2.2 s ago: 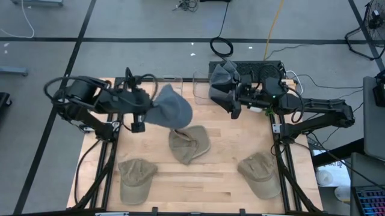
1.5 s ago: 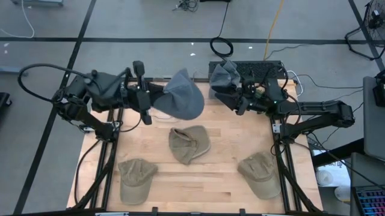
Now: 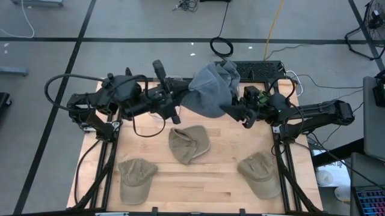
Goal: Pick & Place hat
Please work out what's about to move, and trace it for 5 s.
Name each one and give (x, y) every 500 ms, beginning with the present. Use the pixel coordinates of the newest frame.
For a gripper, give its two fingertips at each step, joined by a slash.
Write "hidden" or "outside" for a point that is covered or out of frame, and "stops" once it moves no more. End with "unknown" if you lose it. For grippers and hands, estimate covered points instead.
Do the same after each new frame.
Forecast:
blue-gray cap: (207, 92) (220, 83) (232, 75) (234, 71) (217, 73) (205, 80) (201, 81) (200, 81) (202, 76) (189, 84) (177, 96)
robot's left gripper: (197, 83)/(197, 83) (192, 75)/(193, 78) (169, 64)/(171, 68) (169, 75)/(170, 79) (173, 75)/(172, 91) (185, 77)/(181, 96) (204, 82)/(199, 100) (205, 91)/(202, 101) (199, 101)/(199, 101) (176, 105)/(176, 106) (163, 115)/(162, 116)
robot's right gripper: (220, 105)/(216, 100) (224, 101)/(224, 101) (249, 93)/(249, 93) (247, 89)/(247, 89) (231, 95)/(231, 95) (222, 98)/(222, 98) (222, 99)/(222, 99) (220, 99)/(220, 99) (216, 100)/(214, 95) (207, 116)/(203, 105) (210, 109)/(207, 99)

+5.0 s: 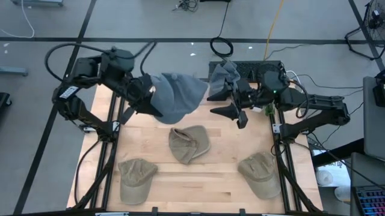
blue-gray cap: (177, 96) (174, 109) (186, 125) (194, 127) (196, 127) (196, 128) (209, 130) (222, 123) (221, 101) (220, 80) (215, 65)
robot's left gripper: (163, 115)/(162, 116) (156, 125)/(156, 125) (166, 137)/(166, 138) (175, 138)/(175, 138) (175, 136)/(175, 137) (175, 136)/(175, 136) (173, 130)/(172, 133) (164, 106)/(164, 112) (148, 90)/(150, 98) (143, 85)/(145, 93) (143, 85)/(145, 93)
robot's right gripper: (210, 109)/(207, 99) (213, 110)/(209, 95) (214, 110)/(209, 98) (211, 118)/(206, 107) (209, 120)/(204, 111) (208, 122)/(207, 119) (212, 121)/(211, 121) (221, 116)/(221, 116) (218, 90)/(218, 90) (218, 64)/(219, 64) (217, 53)/(218, 53)

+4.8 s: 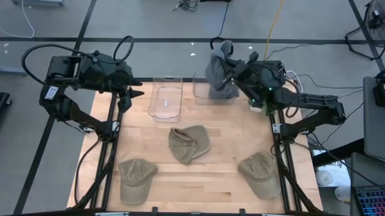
blue-gray cap: (219, 67) (213, 66) (211, 72) (209, 78) (209, 81) stops
robot's right gripper: (219, 56)/(220, 55) (211, 53)/(212, 53) (207, 56)/(207, 55) (203, 62)/(203, 61) (212, 67)/(212, 67) (214, 76)/(215, 76) (206, 71)/(206, 71) (209, 76)/(213, 75) (207, 66)/(216, 60) (211, 66)/(219, 57) (205, 89)/(209, 78)

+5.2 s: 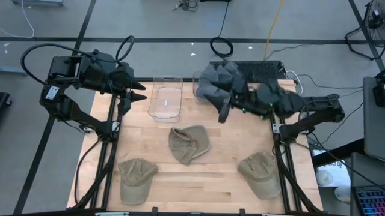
khaki cap: (260, 175) (260, 175) (260, 175) (260, 175) (259, 175) (259, 174) (260, 172) (260, 169) (255, 164) (233, 141) (213, 127)
robot's left gripper: (146, 89)/(147, 97) (147, 93)/(147, 101) (148, 94)/(150, 99) (153, 95)/(157, 101) (155, 98)/(158, 103) (154, 100)/(157, 105) (154, 100)/(157, 106) (154, 100)/(157, 106) (154, 101)/(157, 107) (156, 99)/(159, 105) (160, 96)/(162, 102)
robot's right gripper: (205, 94)/(211, 83) (214, 118)/(221, 105) (236, 163)/(238, 146) (255, 184)/(252, 169) (251, 187)/(252, 177) (251, 187)/(255, 178) (258, 181)/(263, 173) (255, 182)/(259, 175) (255, 175)/(255, 175) (232, 149)/(232, 149) (210, 134)/(210, 134)

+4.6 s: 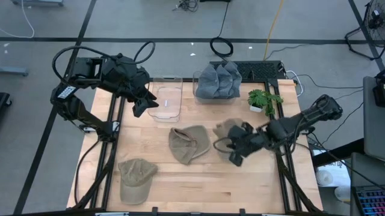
khaki cap: (229, 137) (211, 125) (202, 119) (197, 116) (197, 116) (197, 116) (196, 116) (196, 116) (191, 113) (166, 103) (159, 91)
robot's left gripper: (157, 99)/(159, 105) (161, 95)/(163, 101) (164, 87)/(169, 89) (175, 95)/(180, 96) (181, 109)/(189, 111) (181, 110)/(189, 112) (186, 114)/(193, 116) (189, 115)/(190, 115) (186, 113)/(186, 113) (169, 96)/(169, 96) (159, 84)/(159, 85)
robot's right gripper: (228, 146)/(228, 146) (209, 133)/(209, 133) (203, 127)/(203, 127) (198, 126)/(198, 126) (199, 125)/(199, 125) (199, 125)/(199, 125) (198, 126)/(198, 126) (198, 126)/(198, 126) (201, 128)/(201, 123) (199, 132)/(202, 122) (194, 135)/(197, 124)

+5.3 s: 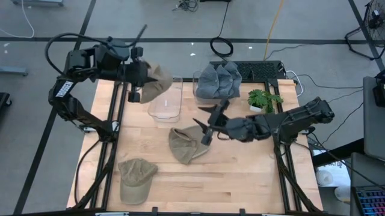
khaki cap: (154, 82) (159, 79) (165, 75) (168, 75) (169, 79) (168, 83) (168, 86) stops
robot's left gripper: (158, 78)/(158, 79) (153, 79)/(153, 80) (155, 67)/(155, 67) (159, 65)/(159, 66) (164, 70)/(164, 71) (166, 74)/(166, 75) (166, 73)/(166, 76) (162, 63)/(165, 71) (158, 57)/(165, 68) (156, 59)/(160, 71) (152, 60)/(154, 74)
robot's right gripper: (193, 119)/(198, 109) (191, 105)/(195, 96) (192, 103)/(195, 94) (193, 96)/(197, 87) (194, 94)/(197, 85) (194, 94)/(197, 85) (194, 95)/(198, 85) (194, 95)/(198, 86) (194, 95)/(198, 86) (191, 100)/(195, 90) (194, 113)/(199, 101)

